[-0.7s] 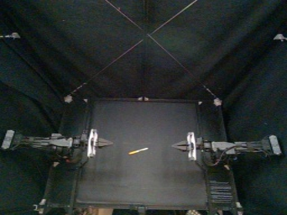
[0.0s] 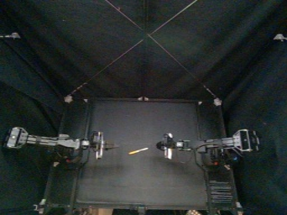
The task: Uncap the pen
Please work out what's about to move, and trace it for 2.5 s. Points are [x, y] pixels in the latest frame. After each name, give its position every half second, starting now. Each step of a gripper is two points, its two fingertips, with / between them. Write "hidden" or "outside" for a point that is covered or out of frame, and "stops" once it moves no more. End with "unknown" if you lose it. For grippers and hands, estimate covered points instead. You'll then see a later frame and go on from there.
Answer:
left gripper: [119, 146]/[119, 147] [121, 146]/[120, 148] [121, 146]/[120, 148] [122, 145]/[122, 149] [129, 142]/[129, 153] [131, 145]/[131, 151]
right gripper: [157, 145]/[157, 147] [143, 145]/[144, 154] [142, 147]/[143, 154] [142, 149]/[142, 150] stops

